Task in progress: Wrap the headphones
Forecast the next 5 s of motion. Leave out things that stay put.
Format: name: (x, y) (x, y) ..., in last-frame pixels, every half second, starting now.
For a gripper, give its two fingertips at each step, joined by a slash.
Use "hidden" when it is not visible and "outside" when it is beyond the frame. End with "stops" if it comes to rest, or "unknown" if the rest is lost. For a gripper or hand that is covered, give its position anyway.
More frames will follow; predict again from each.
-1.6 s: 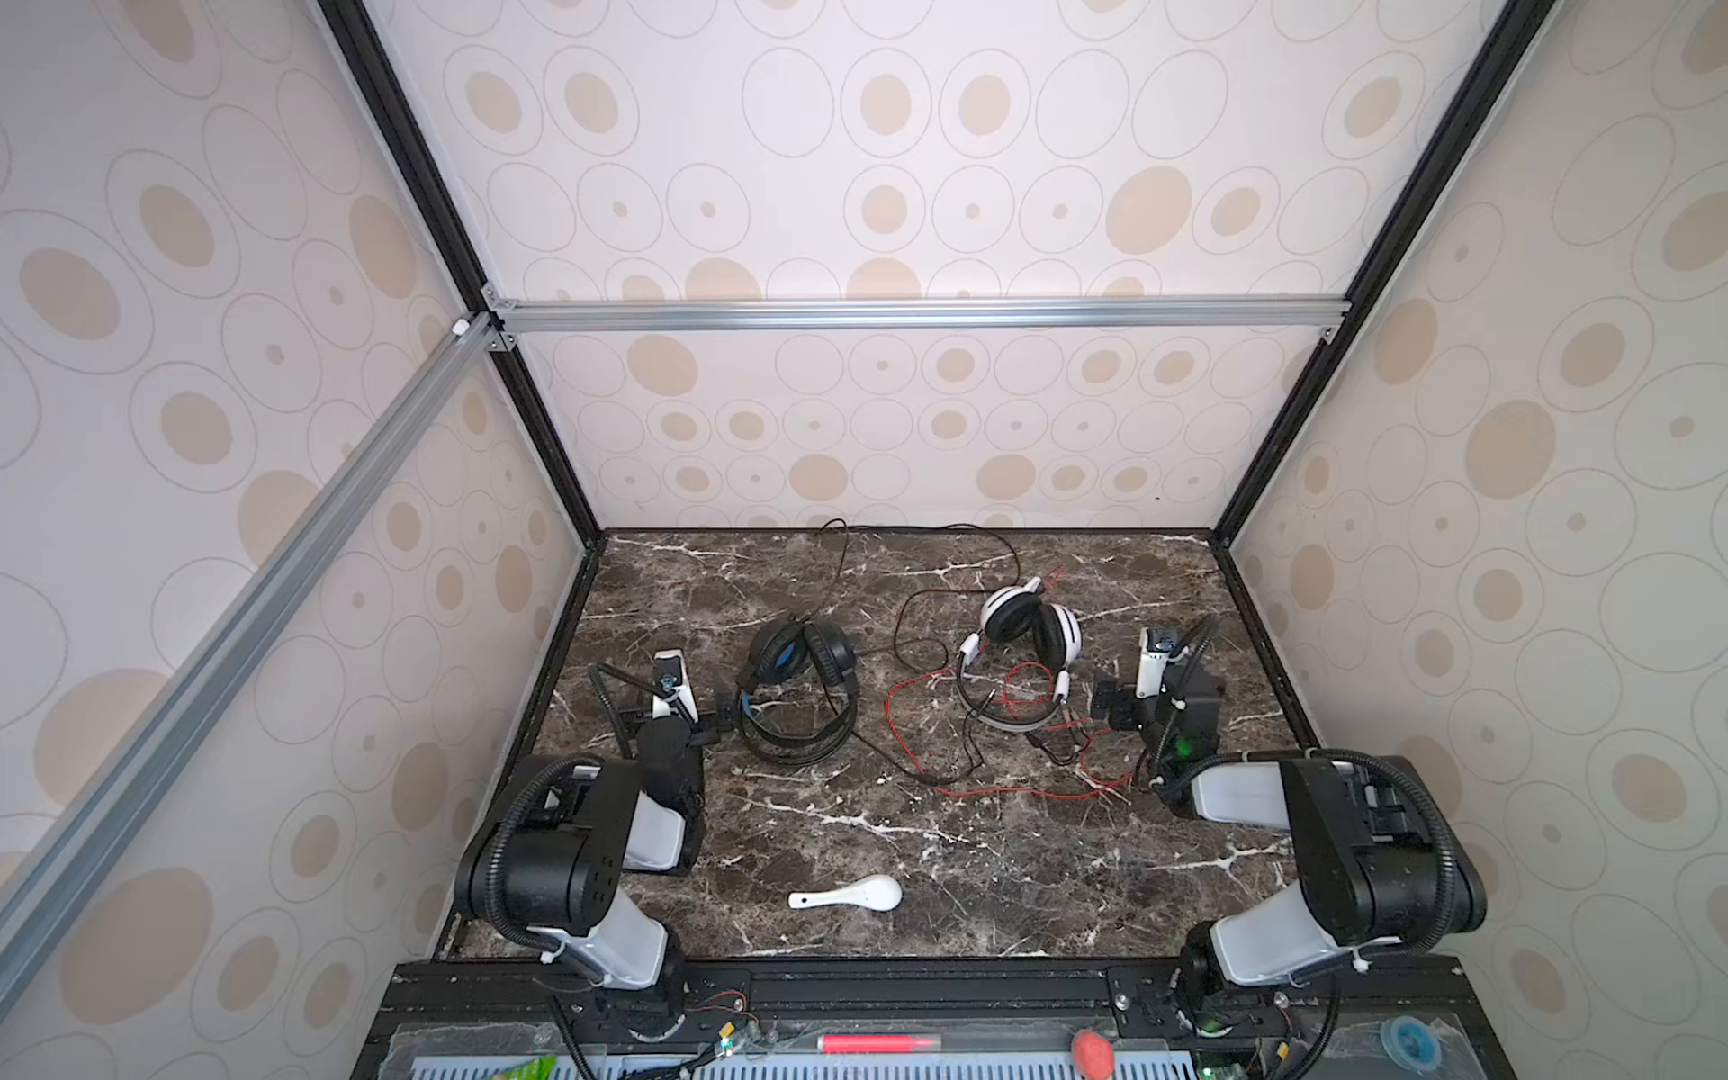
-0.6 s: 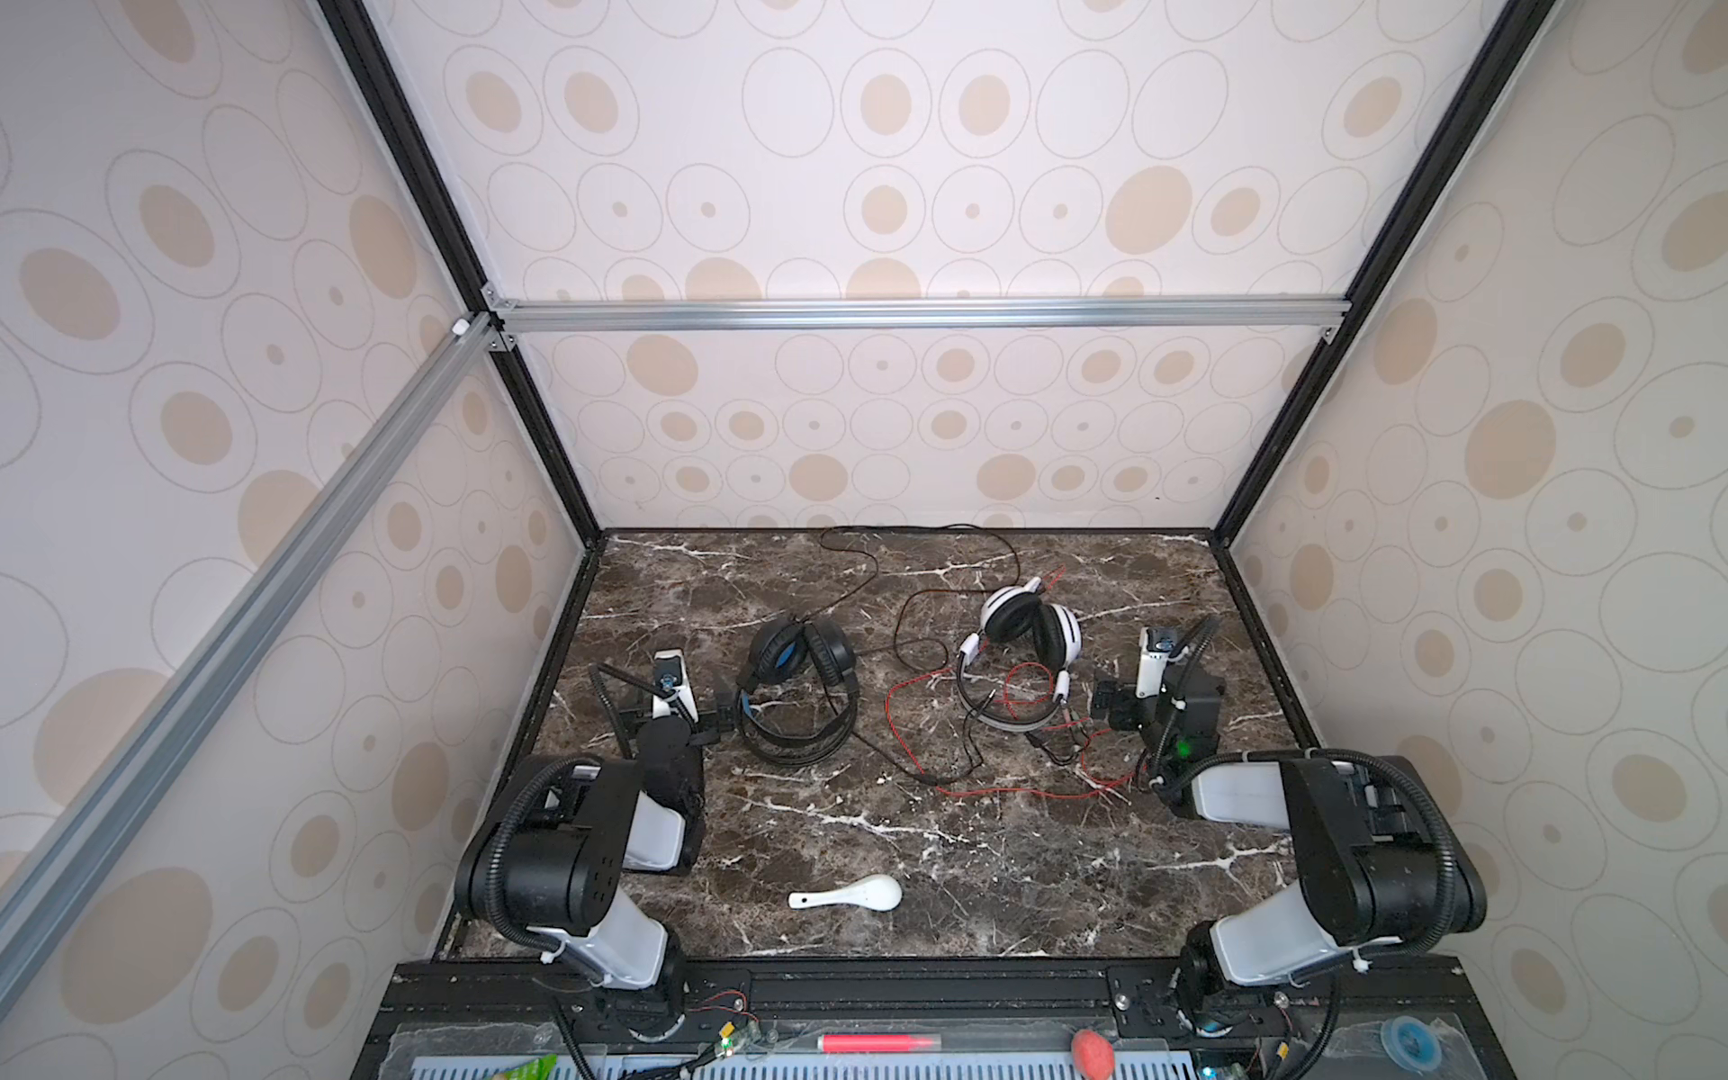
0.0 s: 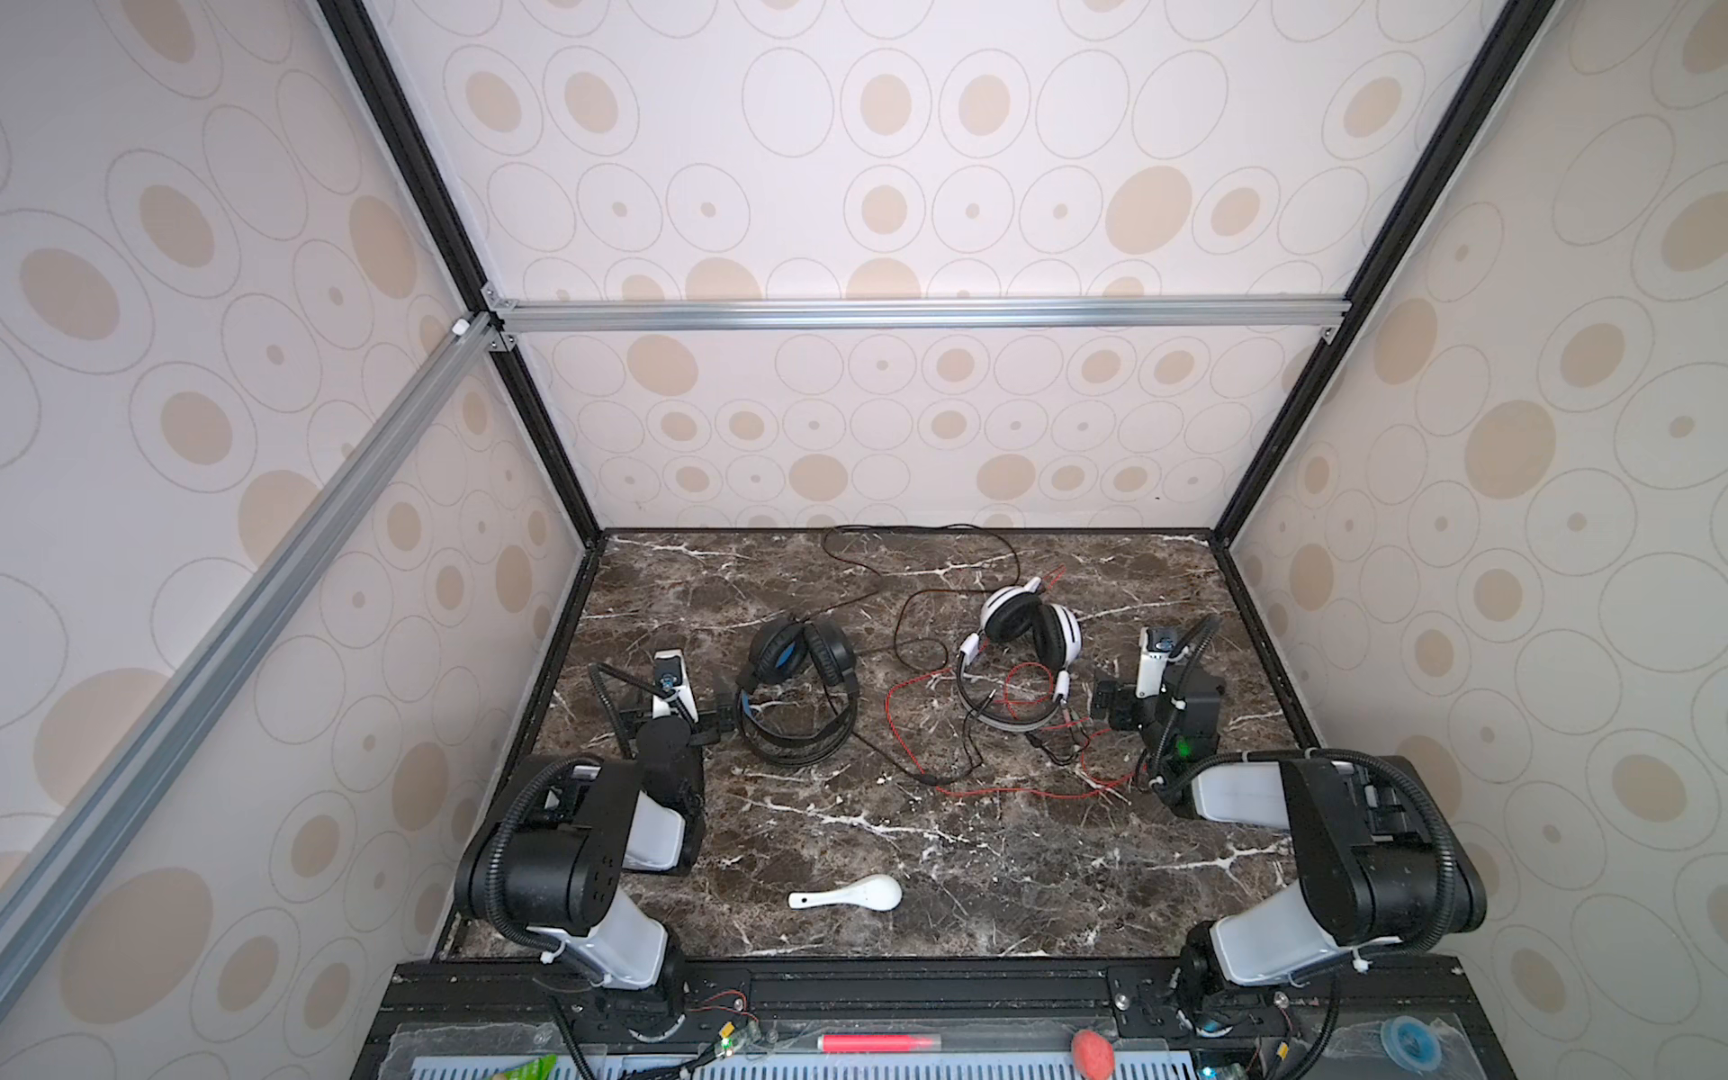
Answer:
left gripper: (724, 699)/(724, 732) (724, 699)/(724, 732) (724, 699)/(724, 732) (723, 694)/(723, 727) (721, 667)/(723, 704) (744, 637)/(742, 678) (801, 638)/(803, 678) (834, 644)/(836, 682) (842, 652)/(842, 690) (836, 659)/(839, 696) (811, 682)/(821, 714)
right gripper: (1099, 686)/(1096, 715) (1099, 686)/(1096, 715) (1099, 686)/(1096, 715) (1102, 684)/(1098, 714) (1108, 675)/(1102, 708) (1078, 664)/(1074, 703) (1035, 664)/(1033, 705) (1015, 665)/(1016, 706) (1004, 665)/(1007, 704) (996, 661)/(1000, 699) (989, 659)/(994, 698)

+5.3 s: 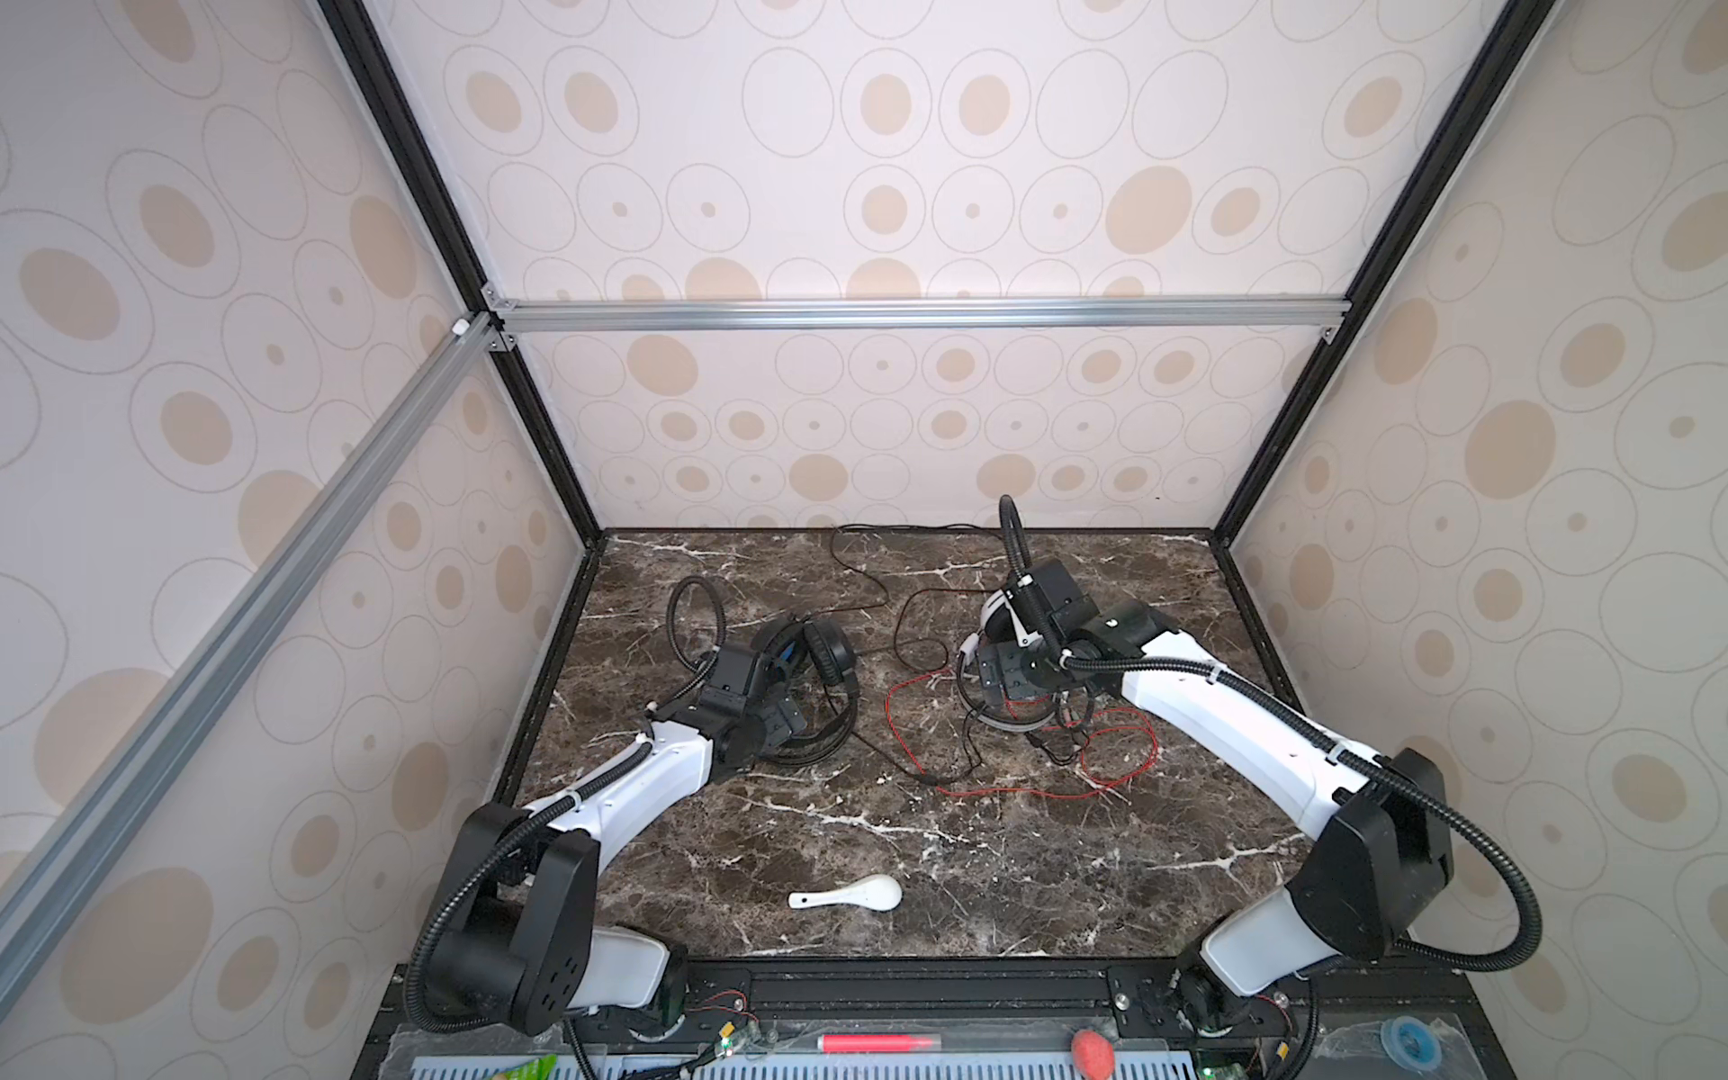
black and blue headphones: (796, 686) (796, 686) (812, 692) (841, 686) (851, 683) (849, 683) (848, 683) (848, 683) (853, 683) (815, 656) (826, 594)
left gripper: (788, 705)/(802, 732) (779, 722)/(790, 741) (773, 731)/(781, 747) (790, 706)/(792, 725) (798, 695)/(798, 714) (806, 676)/(806, 706) (810, 678)/(817, 713) (816, 702)/(818, 729) (818, 713)/(813, 729) (761, 670)/(756, 686) (751, 595)/(748, 612)

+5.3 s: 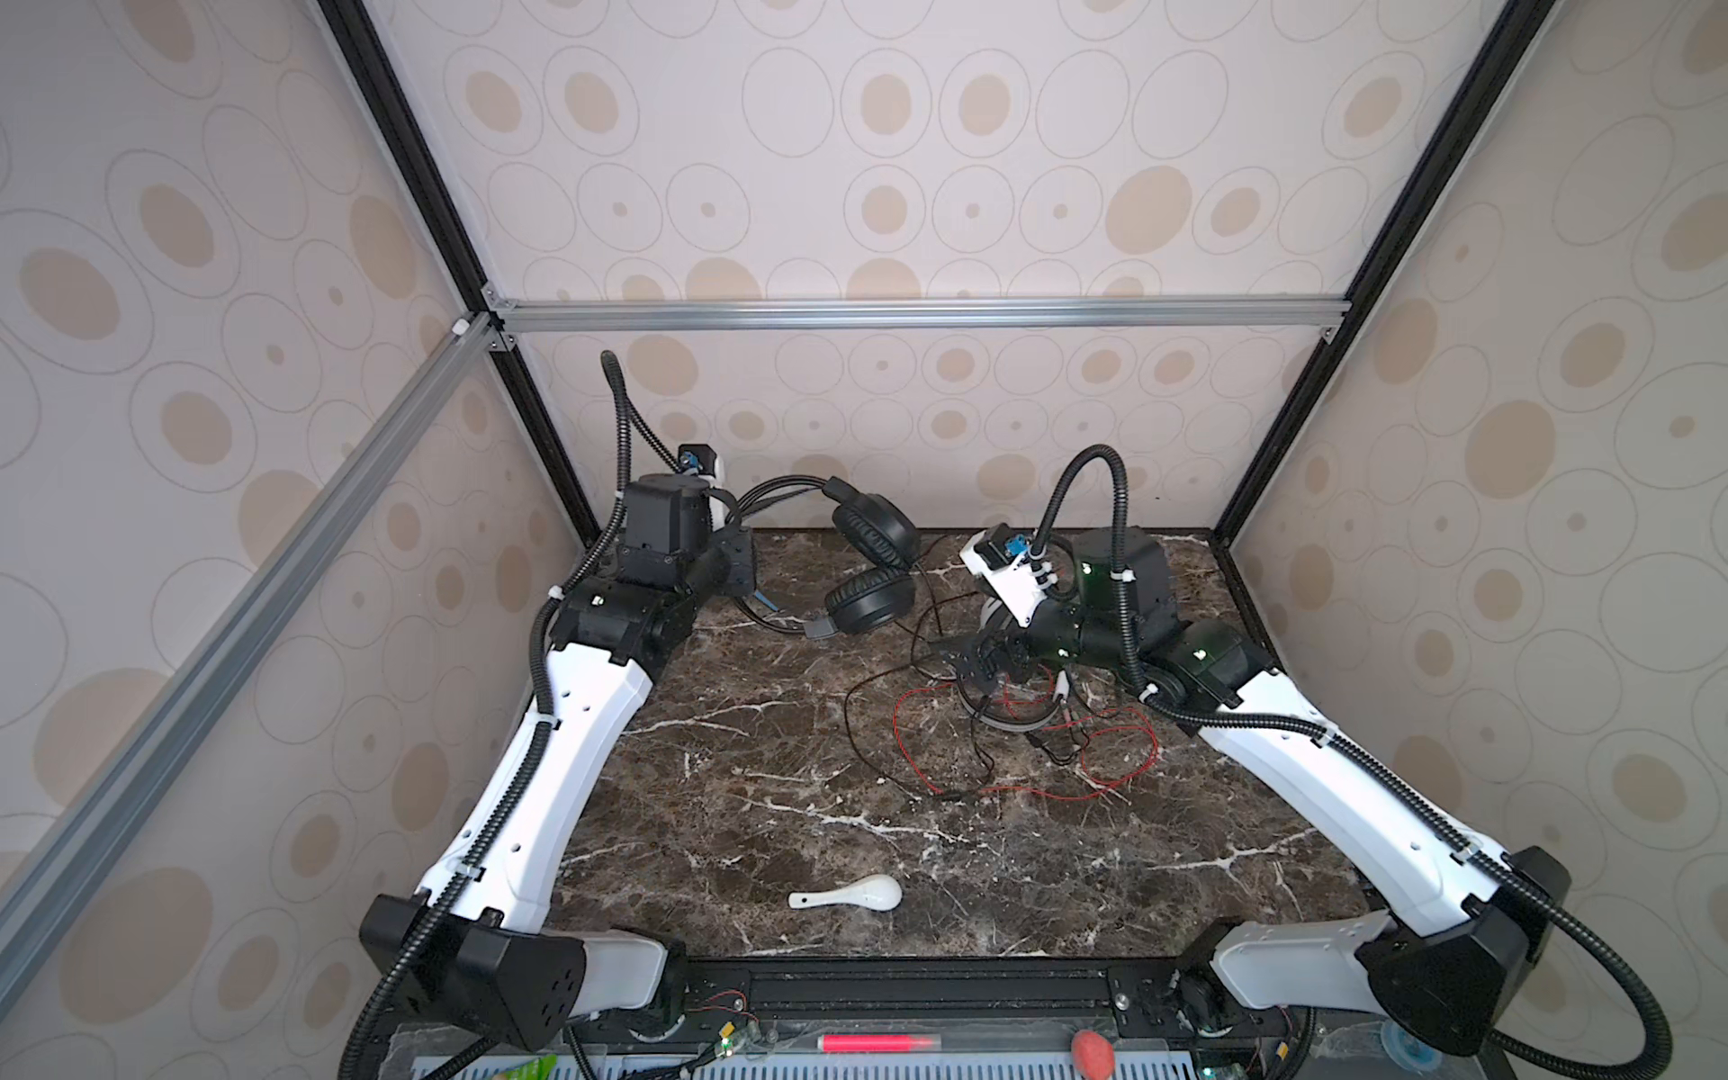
black and blue headphones: (832, 556) (839, 535) (848, 508) (848, 478) (850, 472) (843, 471) (821, 482) (871, 556) (943, 637) (963, 674) (963, 679)
left gripper: (745, 551)/(743, 567) (744, 530)/(743, 548) (740, 505)/(740, 524) (732, 481)/(734, 499) (734, 475)/(737, 494) (731, 477)/(734, 496) (716, 493)/(718, 512) (775, 545)/(774, 563) (855, 597)/(849, 613) (878, 620)/(870, 636) (879, 621)/(871, 637)
right gripper: (964, 656)/(975, 691) (949, 655)/(967, 688) (964, 653)/(975, 683) (942, 637)/(953, 670) (926, 622)/(939, 653) (955, 614)/(963, 633) (1015, 590)/(1018, 601) (1054, 583)/(1058, 593) (1038, 604)/(1043, 612) (999, 602)/(1004, 610) (993, 583)/(998, 592)

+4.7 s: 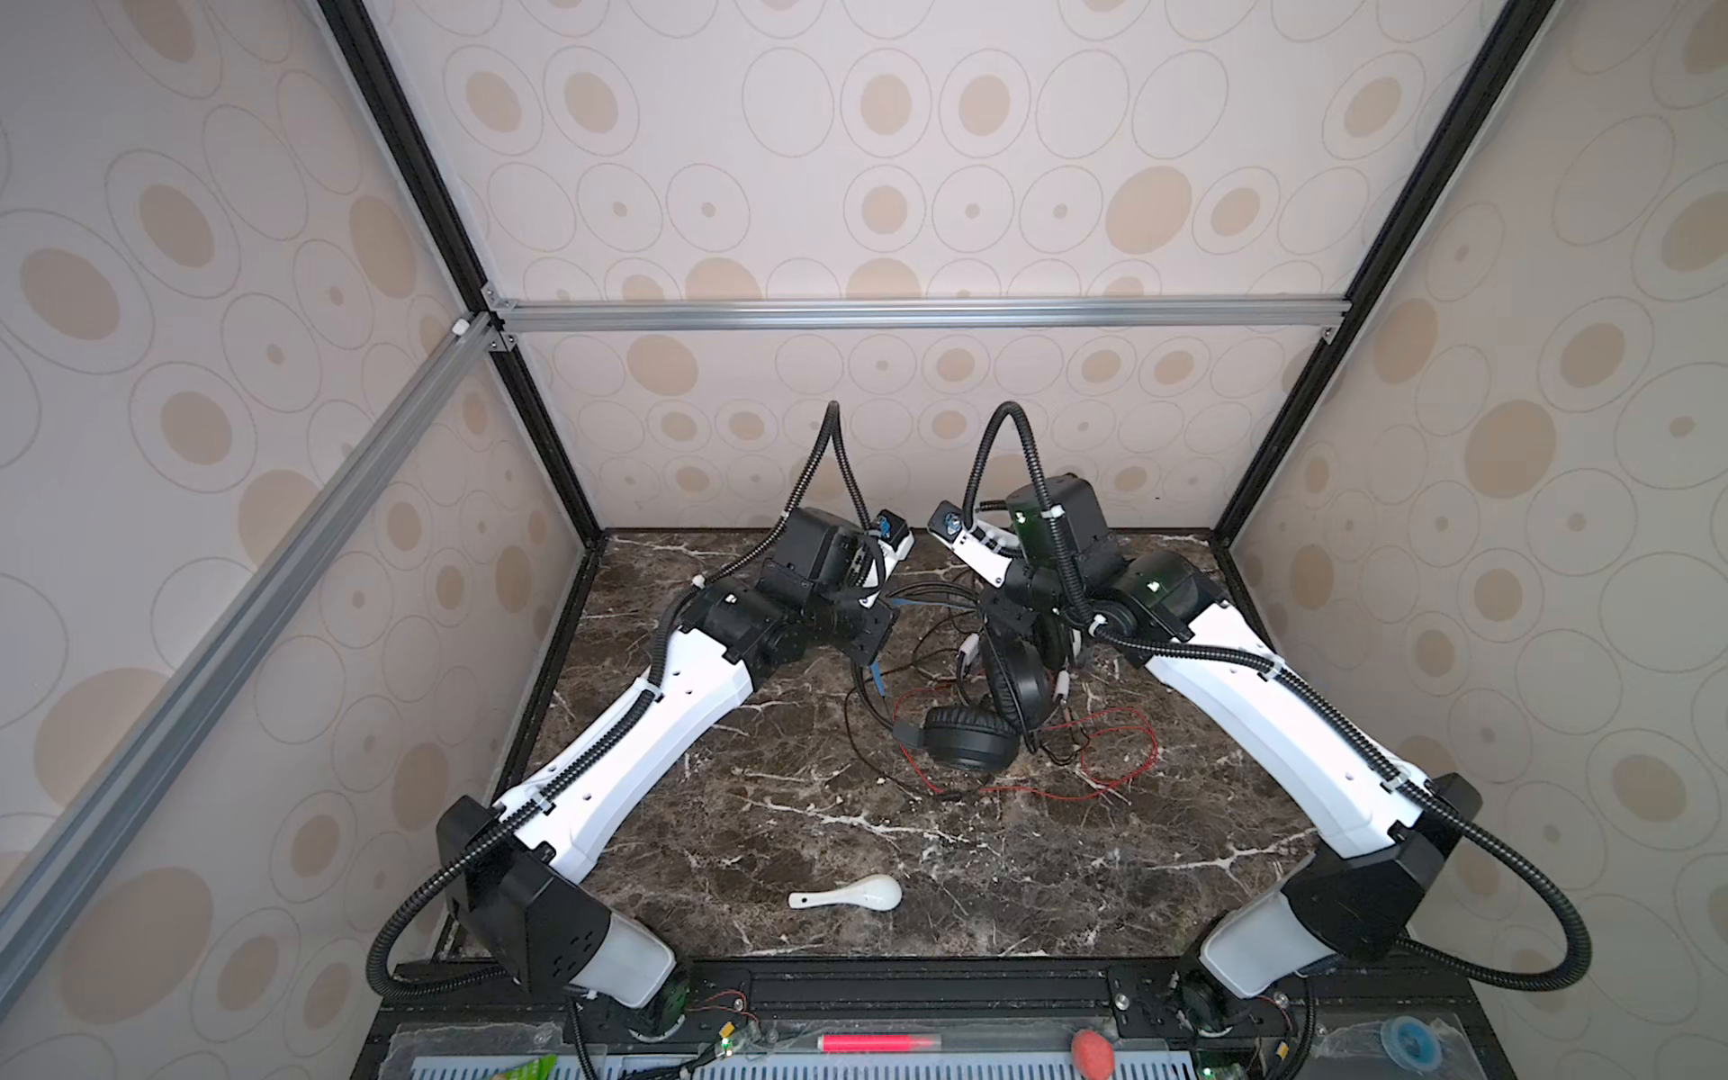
black and blue headphones: (964, 678) (962, 680) (975, 656) (997, 572) (1013, 520) (1020, 517) (1023, 503) (1019, 487) (960, 441) (908, 414) (893, 441)
left gripper: (880, 621)/(872, 637) (878, 621)/(870, 637) (880, 599)/(875, 616) (887, 529)/(883, 546) (893, 487)/(891, 506) (898, 489)/(896, 508) (901, 480)/(899, 499) (895, 471)/(893, 490) (845, 461)/(845, 480) (805, 460)/(807, 479) (805, 480)/(806, 497)
right gripper: (985, 605)/(991, 613) (996, 573)/(1002, 581) (1045, 572)/(1050, 580) (1070, 584)/(1074, 594) (1063, 588)/(1065, 599) (1020, 581)/(1022, 592) (1009, 583)/(1011, 593) (1003, 583)/(1006, 594) (981, 599)/(984, 610) (963, 619)/(967, 630) (962, 639)/(967, 648)

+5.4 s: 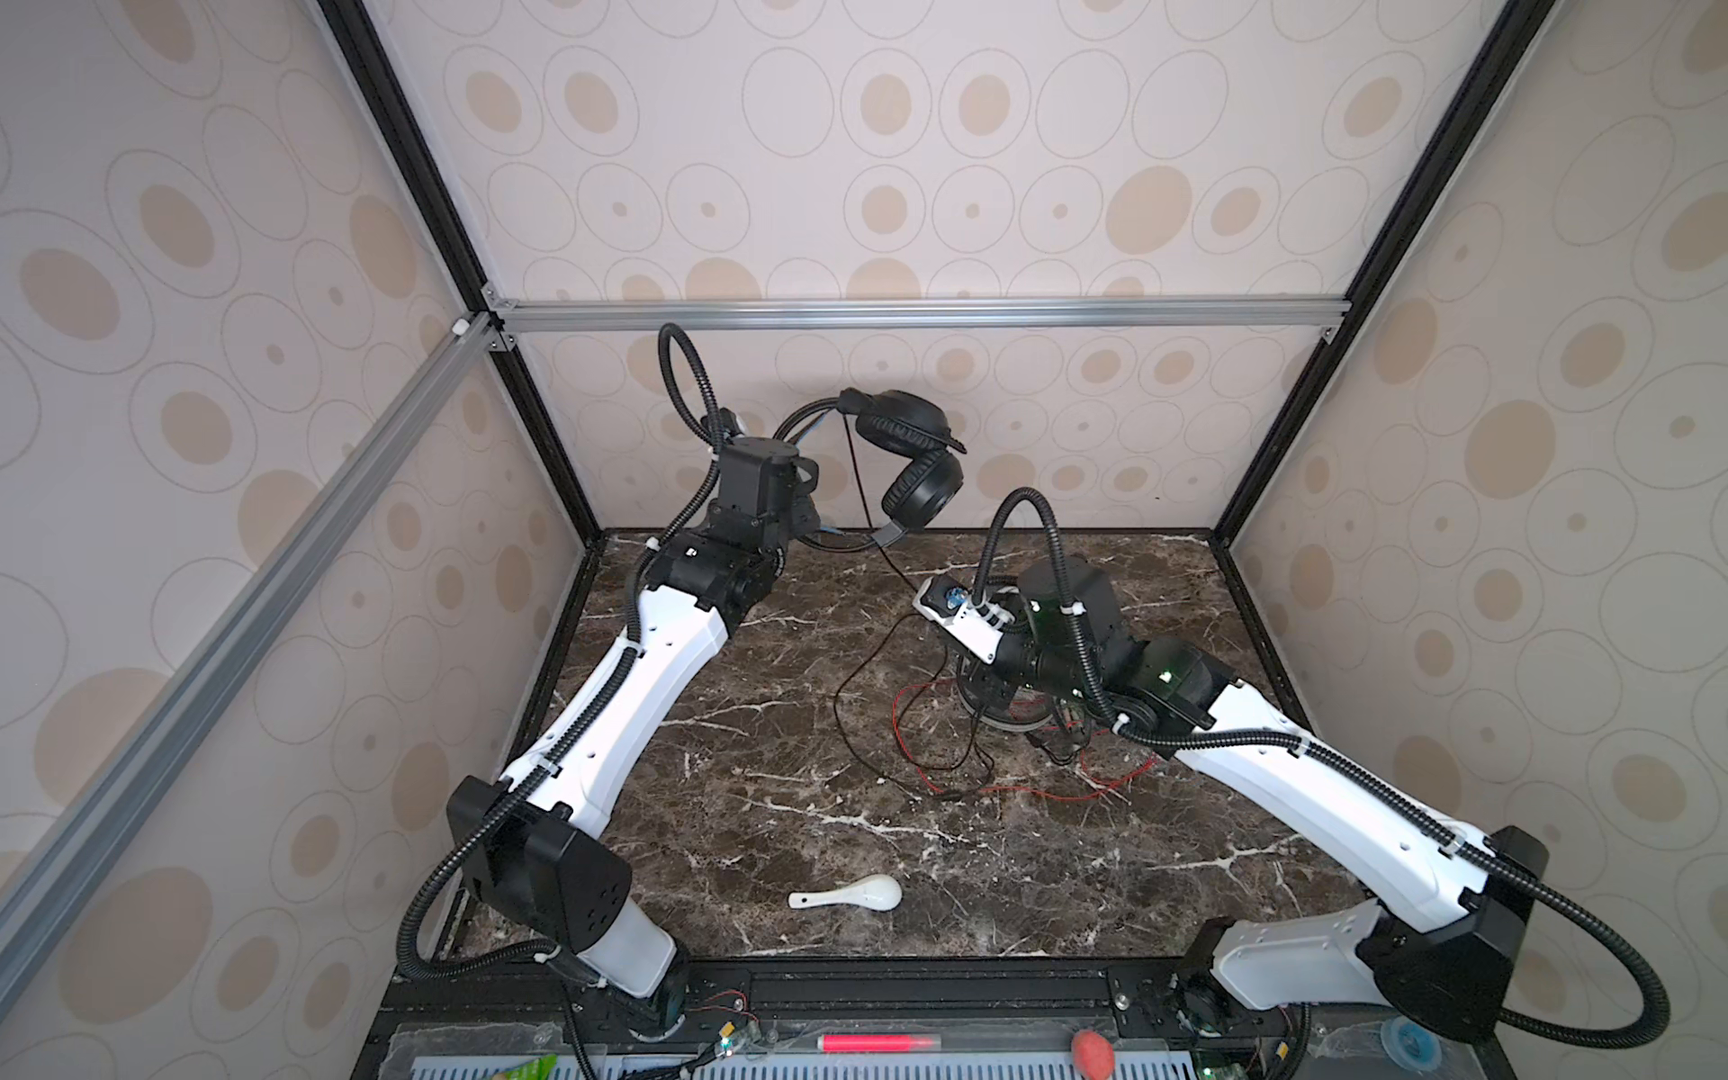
black and blue headphones: (880, 464) (892, 496) (903, 528) (916, 559) (931, 586) (930, 617) (940, 637) (969, 578) (991, 543) (999, 523) (999, 500)
left gripper: (805, 497)/(805, 513) (821, 508)/(819, 525) (837, 520)/(834, 536) (852, 533)/(847, 549) (862, 550)/(857, 566) (858, 577)/(850, 593) (858, 592)/(850, 608) (861, 537)/(856, 556) (883, 505)/(877, 524) (885, 491)/(879, 510) (879, 475)/(875, 494)
right gripper: (961, 656)/(967, 664) (953, 625)/(958, 633) (944, 594)/(949, 603) (940, 568)/(945, 576) (955, 560)/(961, 569) (976, 533)/(981, 541) (1021, 518)/(1026, 528) (1091, 596)/(1093, 607) (1083, 610)/(1085, 621) (1046, 604)/(1049, 615) (1004, 599)/(1007, 610)

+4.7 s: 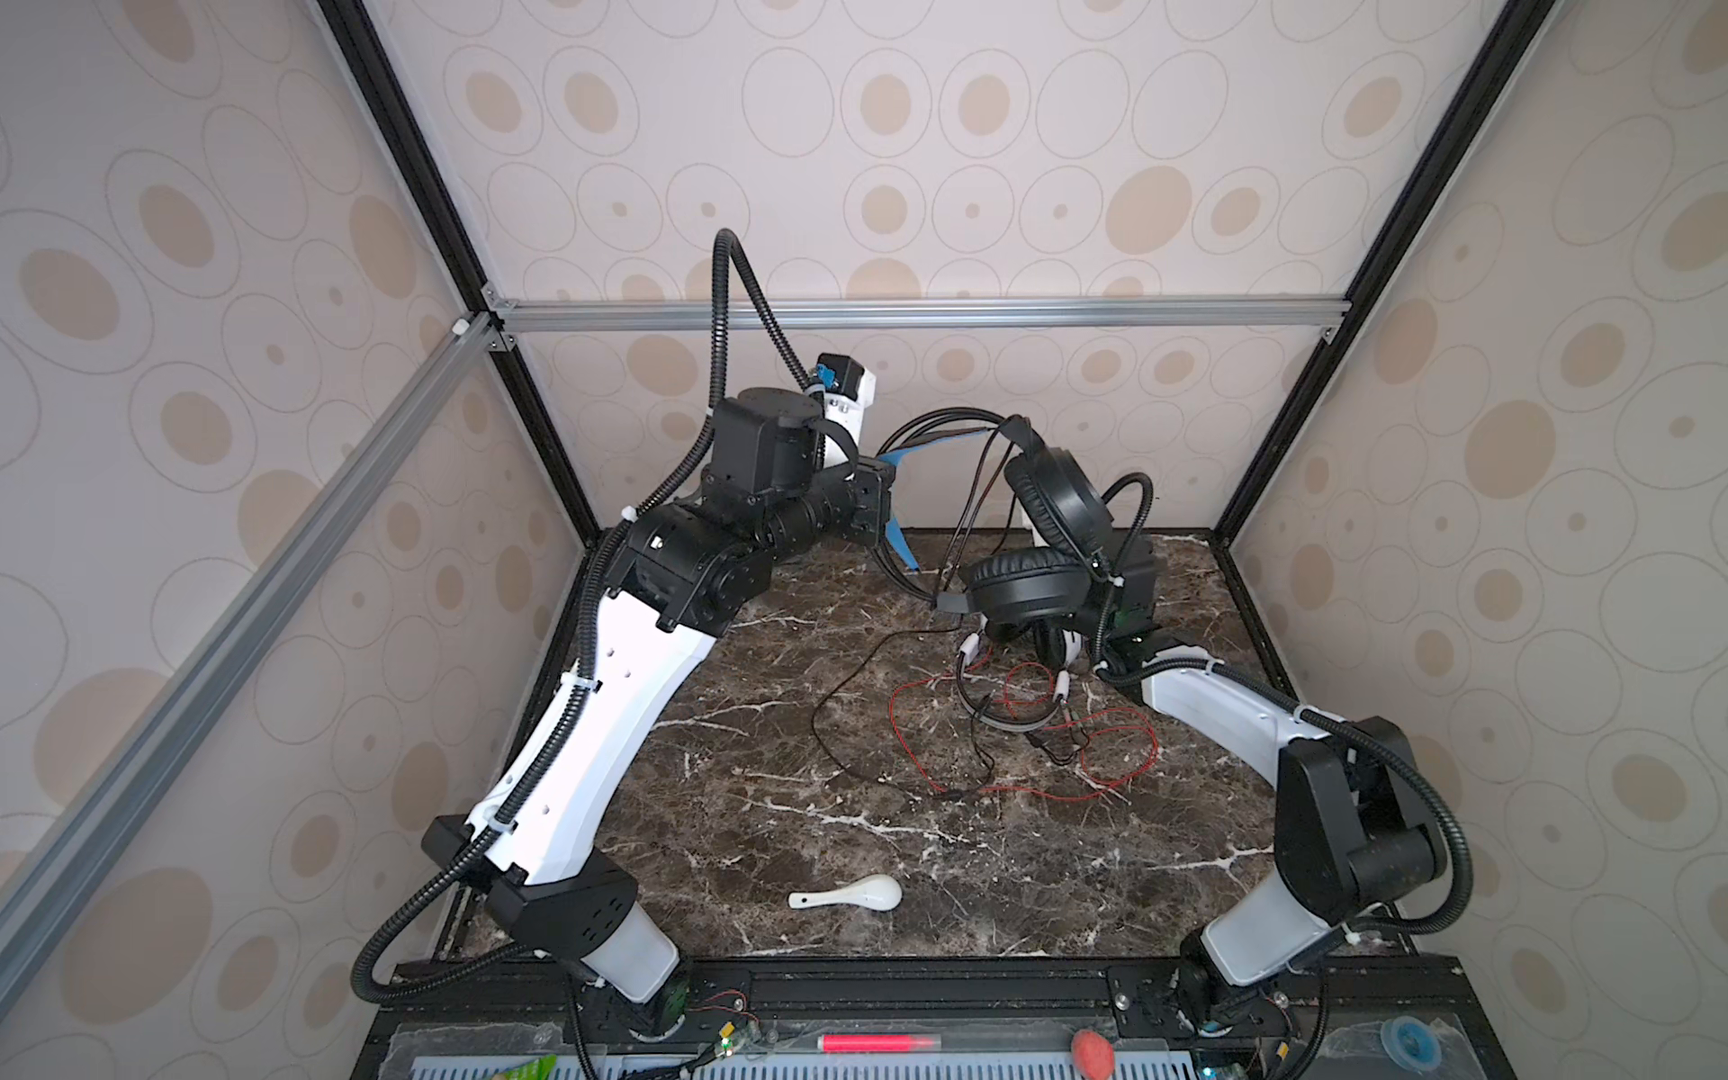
black and blue headphones: (1002, 516) (996, 489) (980, 467) (973, 463) (961, 468) (928, 440) (875, 419) (845, 431) (838, 468) (835, 510) (843, 552)
left gripper: (886, 486)/(880, 505) (875, 467)/(872, 486) (861, 456)/(859, 475) (855, 454)/(852, 473) (847, 462)/(846, 481) (815, 456)/(817, 475) (768, 458)/(773, 477) (746, 478)/(751, 495) (748, 503)/(752, 519) (756, 527)/(757, 544) (774, 548)/(772, 564)
right gripper: (1031, 602)/(1034, 613) (985, 597)/(988, 607) (959, 591)/(961, 602) (952, 585)/(955, 595) (940, 588)/(942, 598) (915, 612)/(918, 623) (906, 674)/(910, 683) (892, 742)/(899, 751) (892, 744)/(900, 752) (897, 729)/(905, 738) (898, 695)/(906, 703)

